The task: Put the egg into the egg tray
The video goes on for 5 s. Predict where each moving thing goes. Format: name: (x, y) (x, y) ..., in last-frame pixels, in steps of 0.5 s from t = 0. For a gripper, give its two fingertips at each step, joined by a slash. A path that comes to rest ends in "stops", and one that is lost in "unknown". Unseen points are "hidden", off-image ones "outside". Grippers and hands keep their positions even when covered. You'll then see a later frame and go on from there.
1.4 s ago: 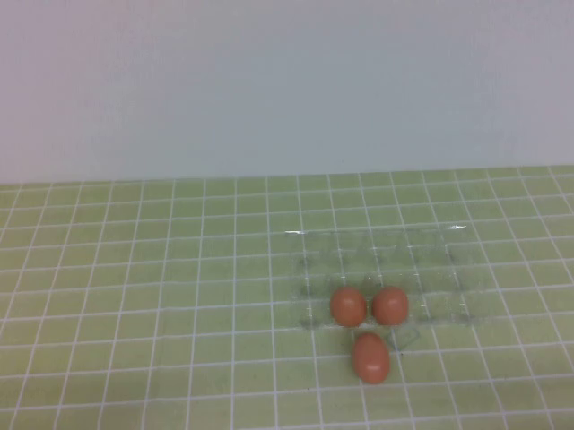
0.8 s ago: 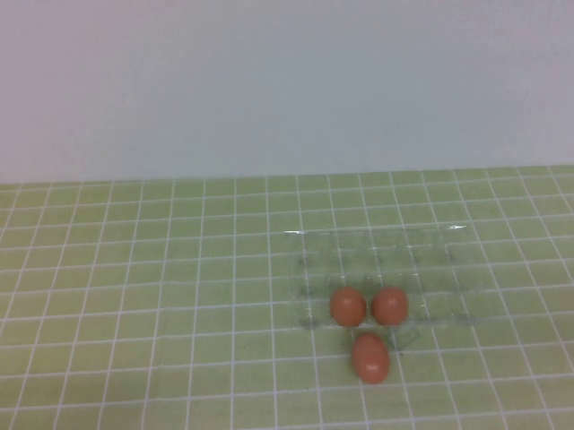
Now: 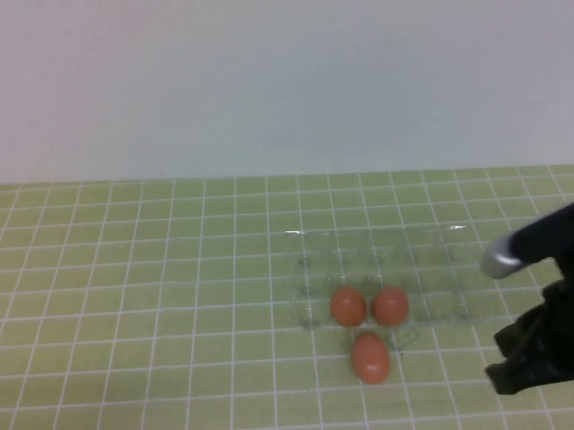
brown egg: (370, 358) (370, 358) (370, 358) (370, 358) (370, 358) (370, 358) (370, 359) (357, 347) (327, 293) (314, 246) (355, 238)
robot's right gripper: (527, 331)/(527, 331) (409, 318)/(428, 314) (368, 329)/(413, 320) (365, 329)/(408, 319) (369, 335)/(413, 325) (367, 342)/(410, 333) (364, 339)/(406, 330) (369, 337)/(399, 328) (315, 207)/(347, 194) (299, 237)/(327, 221) (378, 222)/(411, 212)

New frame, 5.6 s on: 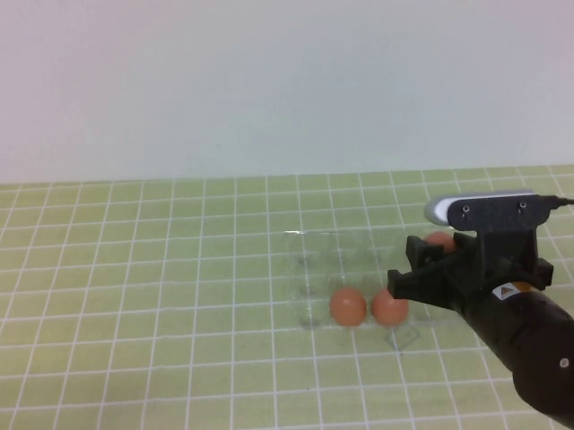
brown egg: (440, 249) (435, 278) (435, 283) (431, 280) (429, 281) (435, 266) (436, 266) (431, 275) (428, 277) (426, 279) (426, 281)
robot's right gripper: (440, 235)/(476, 234) (441, 256)/(474, 258) (439, 262)/(472, 264) (433, 261)/(465, 262) (432, 265)/(464, 264) (437, 246)/(470, 247) (439, 249)/(472, 250) (434, 260)/(466, 260) (431, 262)/(463, 260) stops

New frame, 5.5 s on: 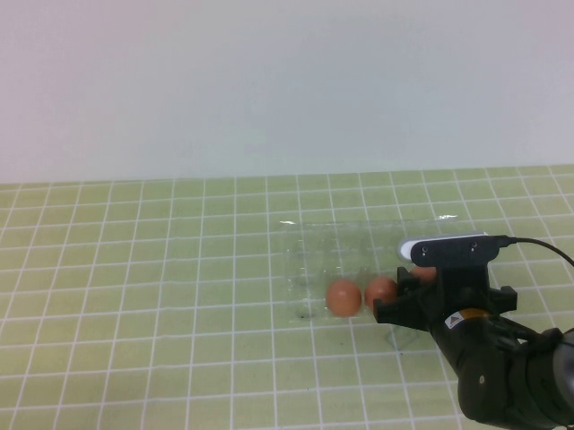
brown egg: (425, 283) (422, 287) (420, 291) (417, 295) stops
robot's right gripper: (428, 270)/(461, 268) (428, 270)/(461, 268) (424, 280)/(462, 279) (421, 275)/(460, 274) (432, 204)/(475, 203) (571, 64)/outside outside outside outside outside outside

